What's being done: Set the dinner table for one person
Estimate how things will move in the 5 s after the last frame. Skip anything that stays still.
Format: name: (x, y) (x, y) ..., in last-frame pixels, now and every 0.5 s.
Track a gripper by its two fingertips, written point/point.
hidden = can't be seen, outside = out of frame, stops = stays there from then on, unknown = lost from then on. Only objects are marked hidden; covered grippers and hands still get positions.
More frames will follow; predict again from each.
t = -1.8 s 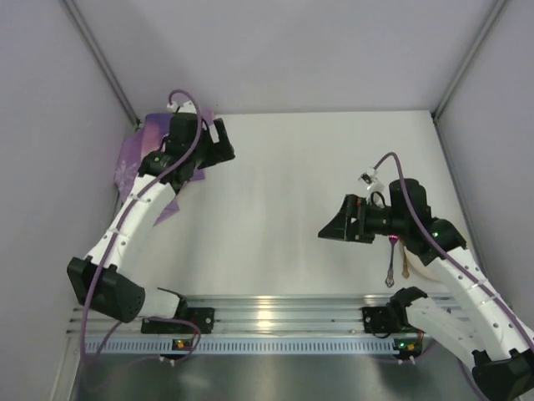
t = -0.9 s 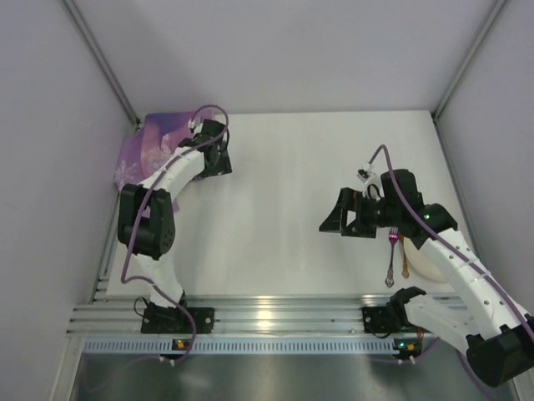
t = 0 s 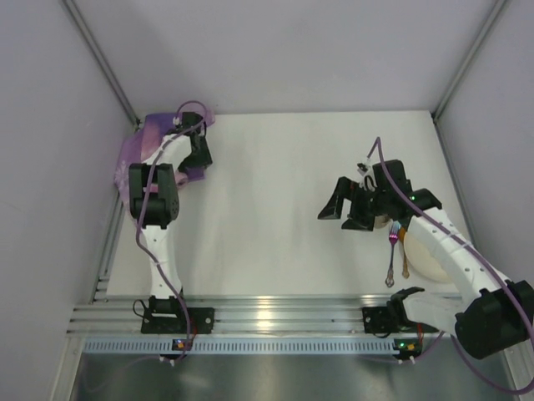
purple Elsa placemat: (159, 163) (164, 165) (182, 173) (216, 191) (247, 207) (249, 208) (249, 208) (249, 208) (249, 208) (257, 204) (264, 200)
robot's left gripper: (187, 172)/(204, 168) (197, 170)/(197, 170) (251, 166)/(251, 166) (308, 209)/(308, 209) (328, 232)/(339, 235) (296, 220)/(327, 224) (227, 213)/(256, 210) (232, 209)/(259, 209) (259, 187)/(283, 187) (273, 183)/(296, 182) (282, 178)/(306, 177)
robot's right gripper: (320, 215)/(342, 225) (320, 213)/(343, 223) (326, 205)/(351, 213) (339, 220)/(367, 226) (347, 229)/(376, 234) (347, 210)/(377, 215) (367, 199)/(396, 211) (378, 198)/(405, 208) (375, 199)/(401, 208) (375, 203)/(401, 213) (380, 208)/(404, 217)

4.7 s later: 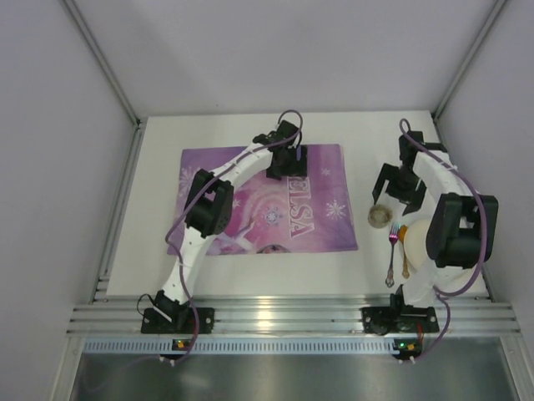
small beige cup: (380, 216) (380, 215) (380, 214) (378, 211) (371, 197) (317, 164) (314, 166) stops
robot's left gripper: (281, 179)/(304, 178) (280, 166)/(305, 165) (265, 176)/(291, 174) (262, 175)/(288, 173) (261, 175)/(287, 173) (240, 177)/(269, 176) (221, 190)/(250, 188) (222, 194)/(252, 192) (233, 207)/(260, 207) stops
robot's right gripper: (377, 203)/(403, 214) (384, 212)/(403, 218) (388, 217)/(395, 219) (389, 217)/(391, 218) (382, 201)/(384, 201) (326, 166)/(328, 166) (321, 169)/(323, 169) (338, 168)/(363, 174) (380, 227)/(406, 239) (385, 244)/(394, 249) (390, 247)/(399, 251)

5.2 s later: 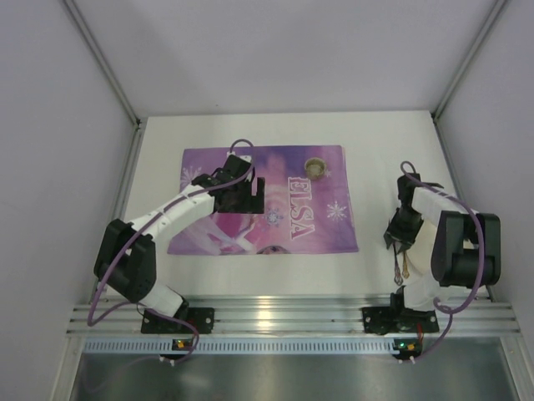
iridescent purple fork: (395, 251) (387, 226) (355, 198) (264, 180) (227, 195) (212, 211) (214, 219) stops
robot's left gripper: (236, 210)/(262, 211) (236, 211)/(263, 212) (240, 196)/(267, 197) (189, 188)/(220, 183) (172, 209)/(204, 201) (171, 211)/(203, 202) (176, 210)/(208, 203) (192, 201)/(223, 197) (227, 200)/(254, 200) (237, 196)/(263, 198) (236, 197)/(263, 198)
robot's right gripper: (390, 248)/(399, 252) (394, 248)/(394, 248) (370, 189)/(371, 189) (241, 180)/(241, 180) (205, 188)/(205, 189) (217, 208)/(217, 209) (200, 209)/(217, 215) (272, 166)/(292, 172) (410, 204)/(429, 218) (421, 219)/(437, 231) (419, 227)/(421, 229)

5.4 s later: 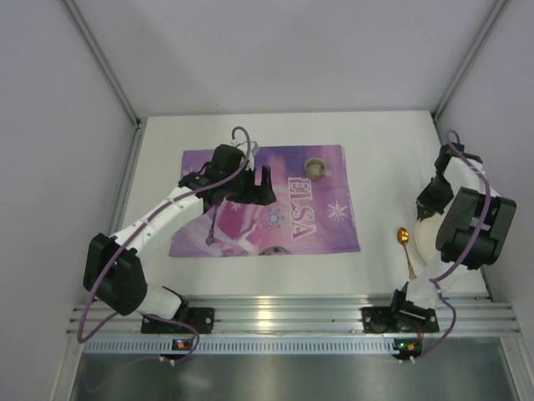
cream round plate: (446, 239) (395, 208) (380, 210) (366, 208) (351, 201) (286, 200) (264, 201) (261, 206) stops
robot's left gripper: (251, 197)/(276, 199) (325, 180)/(349, 192) (338, 188)/(362, 203) (345, 195)/(347, 197) (342, 188)/(347, 190) (267, 199)/(272, 200) (243, 199)/(247, 198) (233, 216)/(249, 214) (226, 205)/(251, 203) (222, 196)/(248, 193) (218, 193)/(245, 190)
robot's right gripper: (420, 219)/(420, 219) (376, 181)/(377, 182) (366, 181)/(366, 181) (358, 180)/(359, 180) (354, 163)/(373, 192) (425, 110)/(444, 142) (407, 181)/(430, 208) (401, 230)/(427, 254) (399, 245)/(419, 261) (404, 250)/(413, 257) (404, 251)/(405, 252)

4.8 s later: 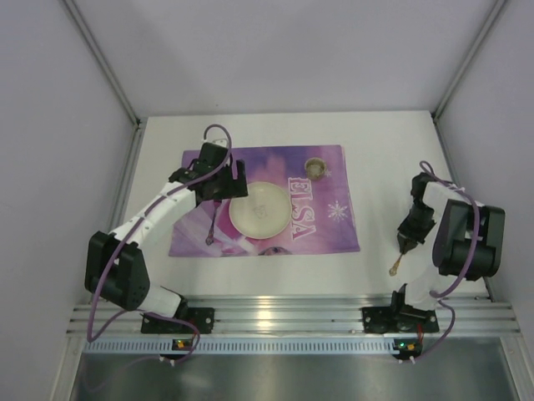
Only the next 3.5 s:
gold spoon: (401, 253) (403, 237) (357, 206) (311, 212) stops
robot's left gripper: (220, 195)/(246, 192) (217, 194)/(244, 190) (218, 192)/(245, 188) (214, 188)/(242, 184) (212, 188)/(240, 184) (210, 189)/(239, 185) (207, 195)/(235, 191) (191, 197)/(221, 191)
robot's right gripper: (403, 251)/(405, 252) (406, 238)/(406, 238) (365, 199)/(365, 199) (310, 208)/(311, 208) (308, 208)/(311, 208) (299, 203)/(323, 203) (314, 198)/(345, 198) (334, 206)/(363, 207)

